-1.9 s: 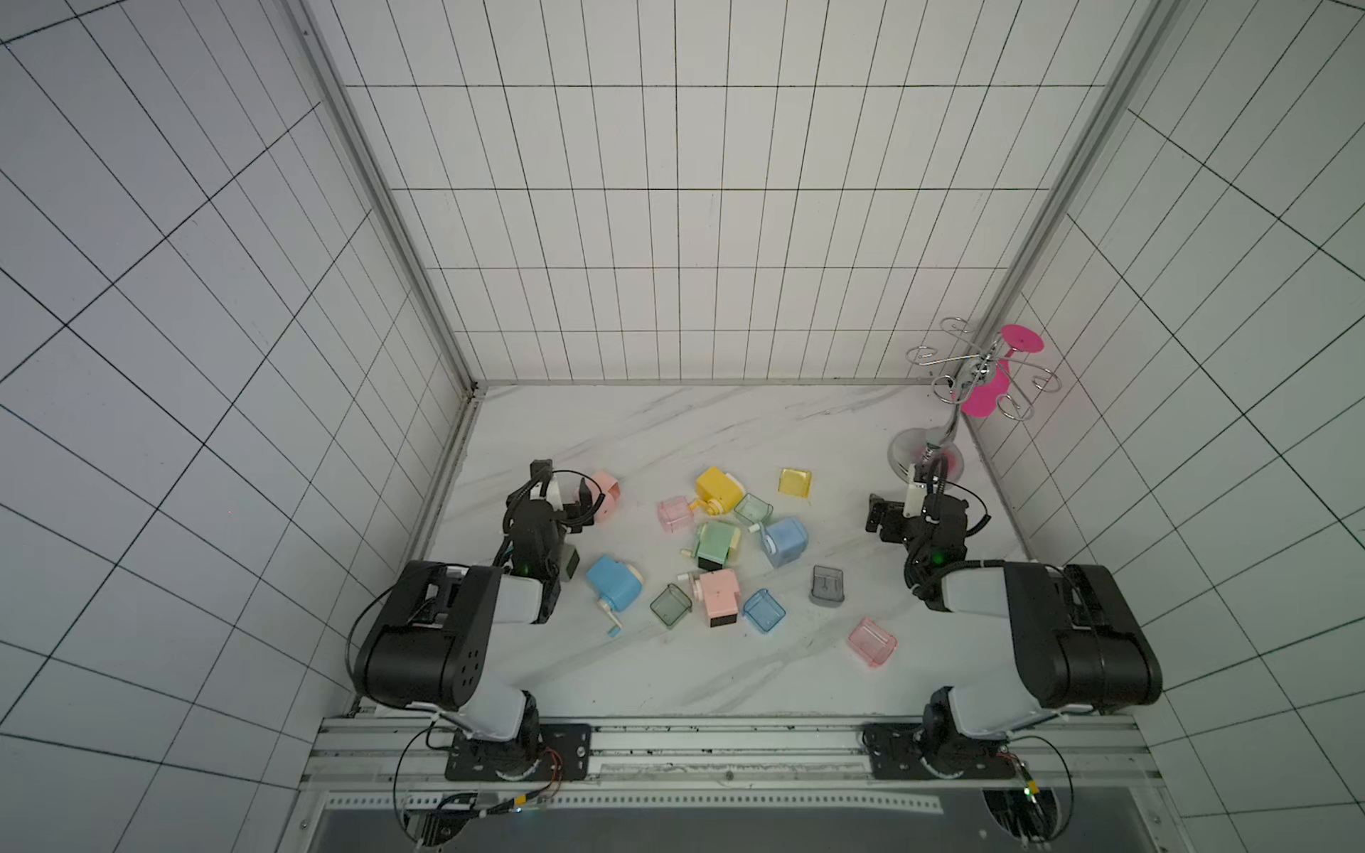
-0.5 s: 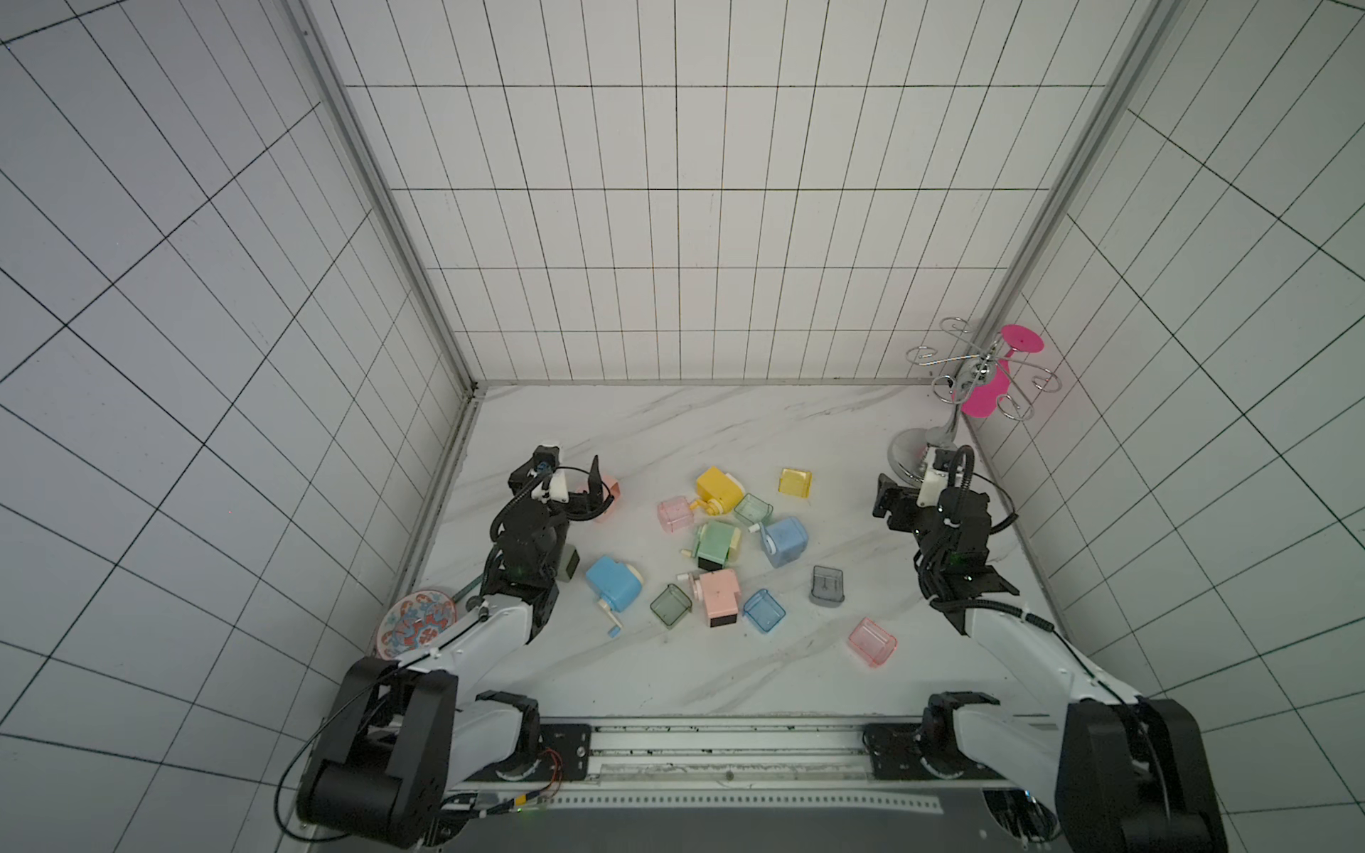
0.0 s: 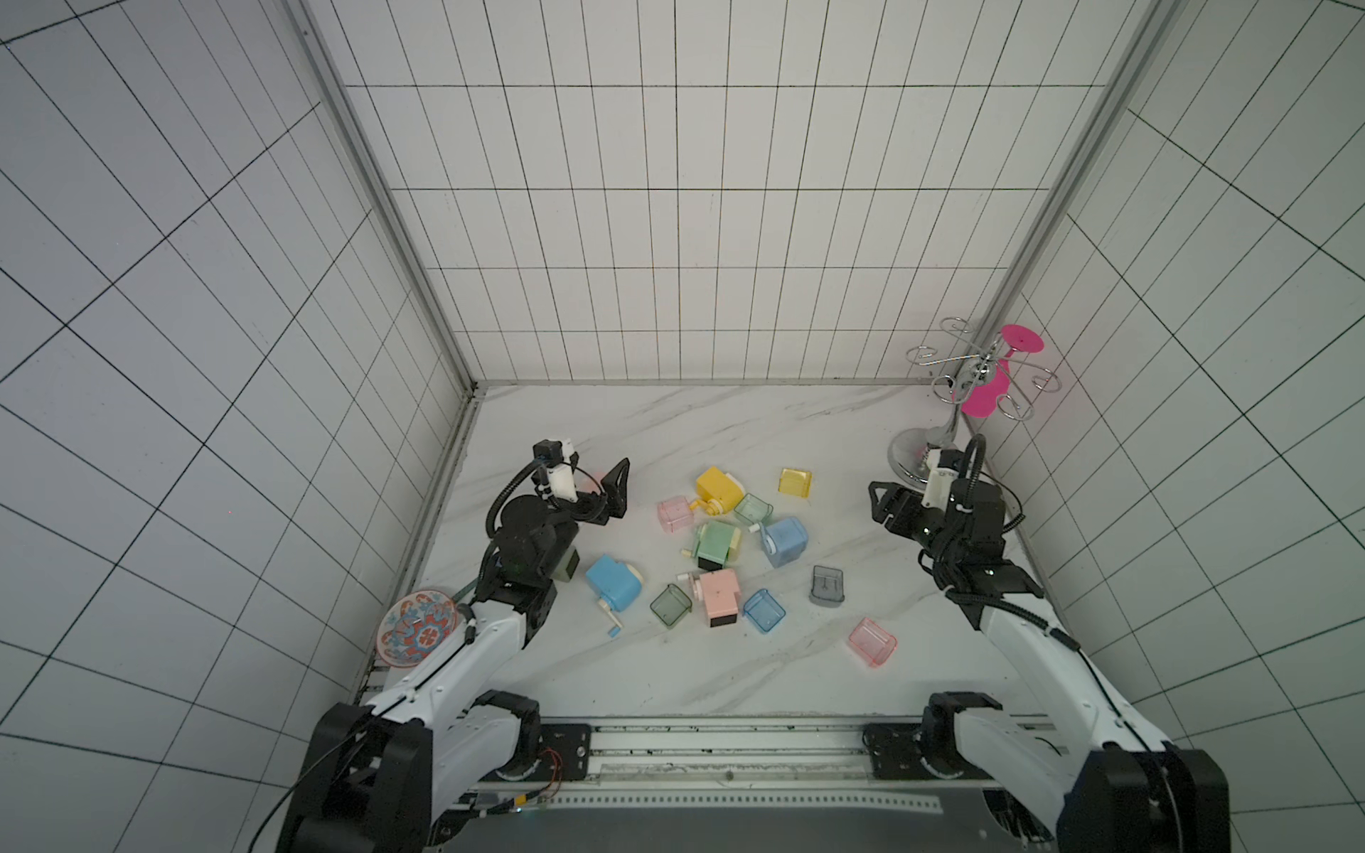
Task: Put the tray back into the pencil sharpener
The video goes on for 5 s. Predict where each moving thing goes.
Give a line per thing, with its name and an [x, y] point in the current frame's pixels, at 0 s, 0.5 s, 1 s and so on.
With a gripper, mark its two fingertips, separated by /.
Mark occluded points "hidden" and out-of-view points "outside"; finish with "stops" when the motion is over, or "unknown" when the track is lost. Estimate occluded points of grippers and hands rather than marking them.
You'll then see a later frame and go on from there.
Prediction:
left gripper: [576, 454]/[627, 458] [612, 486]/[655, 493] [606, 490]/[646, 495] [599, 493]/[641, 496] [592, 496]/[636, 497] [587, 498]/[633, 498] stops
right gripper: [874, 516]/[870, 484] [793, 584]/[783, 559] [783, 627]/[770, 599] [776, 631]/[764, 603] [768, 636]/[757, 606] [766, 642]/[754, 613] [766, 650]/[753, 621] [766, 658]/[751, 630] [759, 663]/[743, 635] stops

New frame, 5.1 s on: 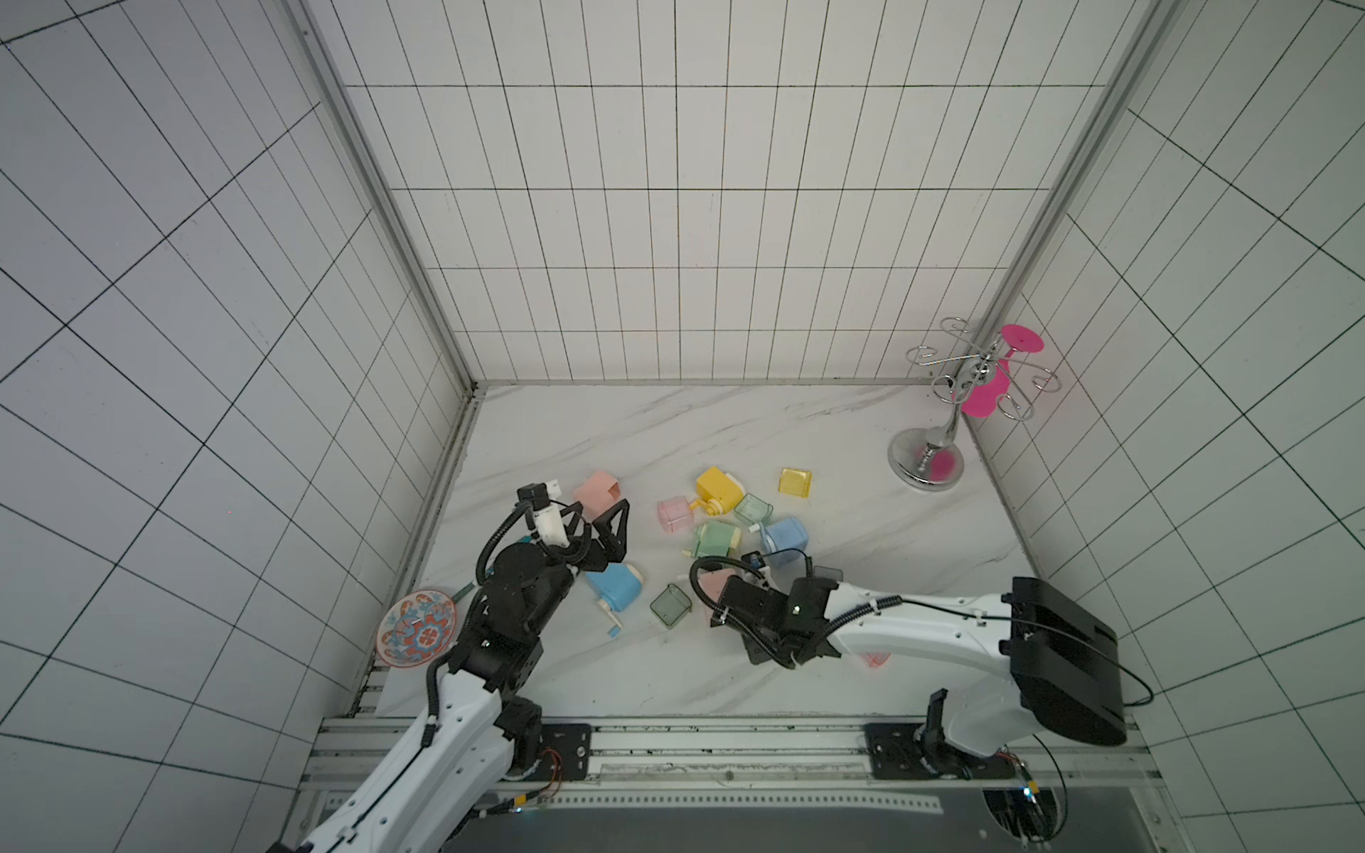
blue pencil sharpener: [614, 584] [614, 584] [614, 584] [614, 584] [614, 584] [614, 584] [614, 585] [613, 586] [611, 585] [612, 596] [658, 589]
left gripper: [582, 503]/[629, 501] [591, 523]/[637, 522] [599, 543]/[644, 542] [604, 562]/[650, 560] [597, 579]/[646, 564] [590, 596]/[643, 568] [587, 599]/[642, 574] [585, 598]/[642, 579] [583, 594]/[642, 582] [584, 601]/[642, 598] [646, 574]/[673, 610]
right gripper: [757, 657]/[740, 627] [767, 651]/[751, 618] [777, 645]/[761, 609] [785, 640]/[770, 601] [788, 641]/[771, 600] [791, 642]/[772, 599] [791, 642]/[772, 599] [791, 642]/[772, 599] [791, 642]/[772, 599] [791, 642]/[772, 599] [803, 618]/[779, 579]

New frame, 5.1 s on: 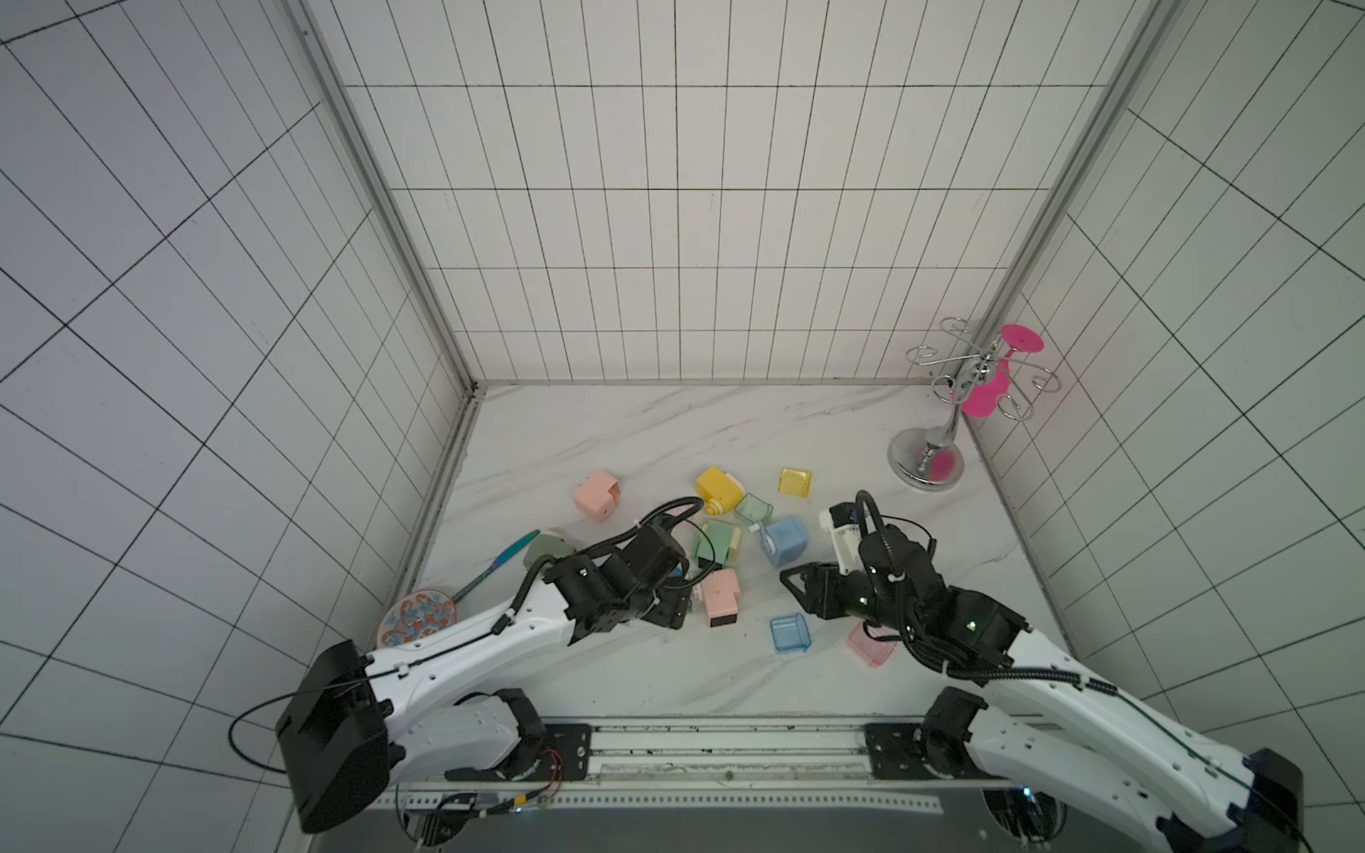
blue pencil sharpener: [670, 586] [707, 586] [718, 585] [722, 583] [723, 579] [726, 574] stops
left gripper: [661, 567]/[680, 612] [702, 562]/[719, 612] [712, 559]/[730, 612] [714, 557]/[733, 612] [711, 553]/[739, 609] [700, 544]/[738, 615] [721, 559]/[746, 628] [726, 556]/[743, 612] [727, 552]/[737, 602] stops
right gripper: [806, 612]/[781, 574] [767, 598]/[740, 567] [750, 599]/[728, 564] [738, 605]/[724, 563] [738, 601]/[721, 561] [752, 594]/[726, 551] [758, 593]/[734, 548] stops

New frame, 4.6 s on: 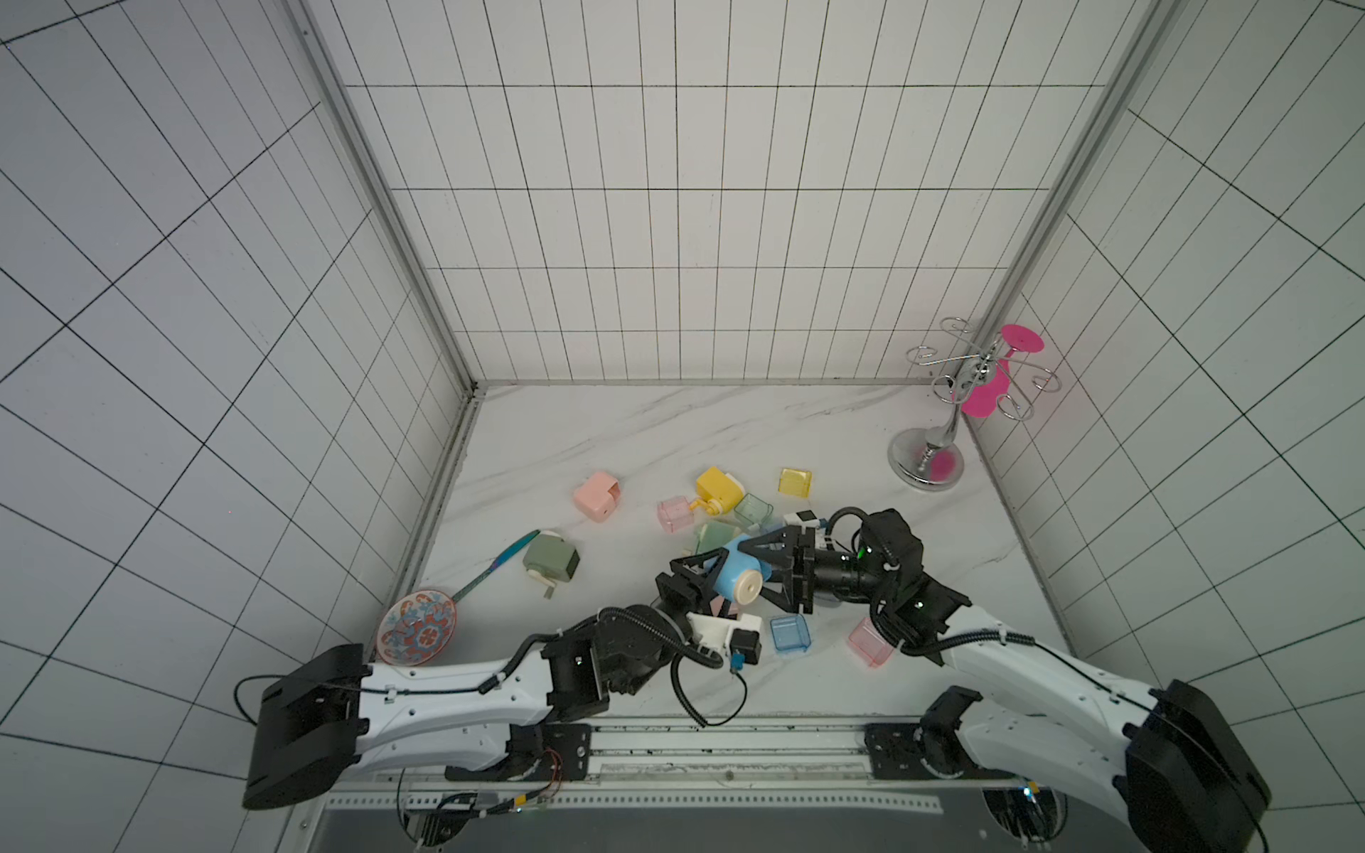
blue pencil sharpener: [736, 572] [734, 572] [732, 572] [729, 589] [738, 635] [749, 641] [753, 635] stops
left gripper: [725, 552]/[727, 597] [723, 552]/[727, 597] [721, 552]/[727, 597] [716, 569]/[729, 615] [734, 612]/[729, 663] [745, 618]/[744, 667] [749, 612]/[751, 661] [751, 607]/[754, 656] stops
right gripper: [759, 593]/[738, 546] [758, 593]/[743, 546] [757, 593]/[749, 546] [815, 598]/[798, 568] [838, 623]/[823, 606] [828, 636]/[813, 618] [819, 638]/[806, 623] [814, 637]/[801, 622] [810, 636]/[798, 621] stops

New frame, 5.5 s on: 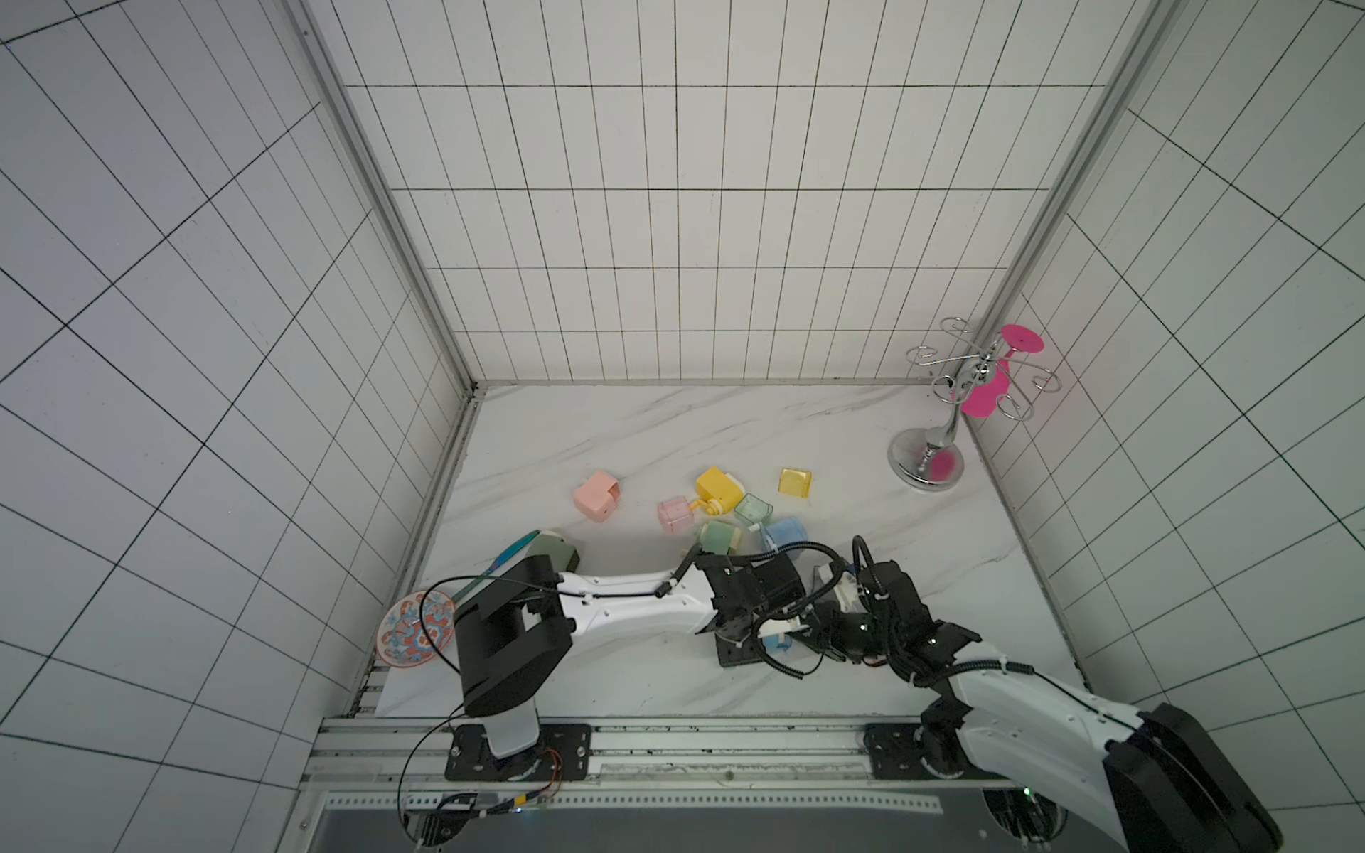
blue pencil sharpener: [761, 629] [761, 629] [761, 629] [761, 629] [761, 629] [761, 629] [761, 630] [763, 627] [765, 622] [748, 577] [695, 489]
left gripper: [757, 606]/[761, 655] [757, 606]/[761, 655] [757, 606]/[761, 655] [757, 606]/[761, 655] [757, 606]/[761, 655] [757, 606]/[761, 655] [757, 607]/[764, 656] [759, 604]/[768, 653] [763, 598]/[765, 649] [746, 556]/[743, 607] [689, 471]/[697, 520]
right gripper: [796, 640]/[791, 623] [806, 640]/[800, 625] [803, 640]/[797, 625] [801, 640]/[794, 625] [793, 641]/[789, 626] [792, 642]/[788, 627] [791, 643]/[787, 630] [791, 644]/[787, 629] [824, 631]/[814, 614] [852, 626]/[839, 605] [860, 629]/[847, 604]

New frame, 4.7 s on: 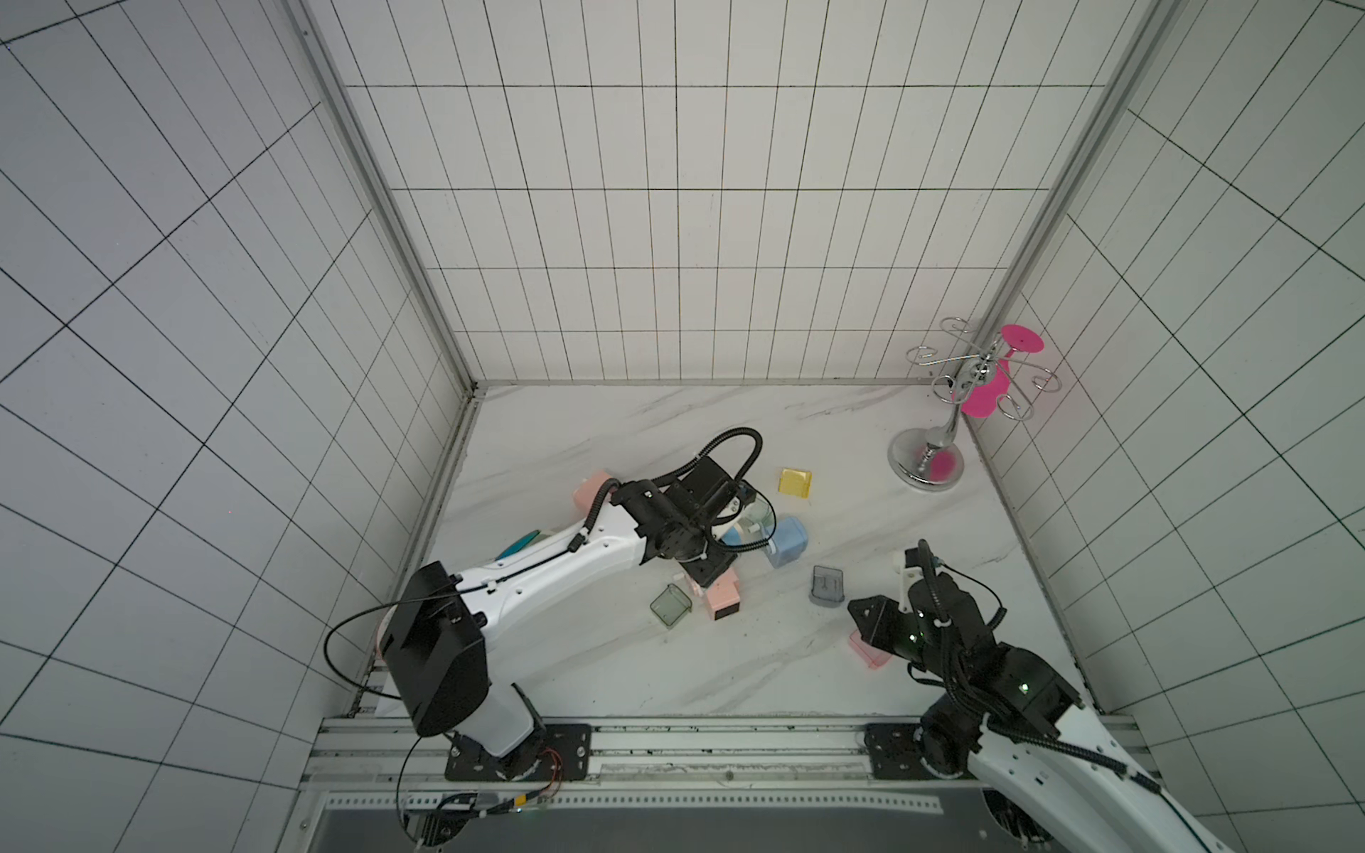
blue pencil sharpener: [729, 535] [672, 458] [670, 450] [663, 451] [657, 452] stops
left gripper: [727, 516]/[723, 567] [663, 441]/[680, 488] [649, 443]/[686, 462] [640, 448]/[681, 459] [633, 452]/[676, 458] [629, 456]/[672, 463] [623, 458]/[676, 465] [626, 442]/[681, 447] [618, 436]/[662, 441] [591, 434]/[630, 439] [593, 456]/[625, 463]
right gripper: [860, 629]/[847, 606] [860, 629]/[847, 603] [857, 627]/[845, 601] [856, 626]/[843, 600] [855, 625]/[842, 599] [855, 625]/[840, 599] [855, 625]/[840, 599] [855, 625]/[840, 599] [850, 627]/[835, 602] [820, 633]/[803, 606] [774, 642]/[755, 614]

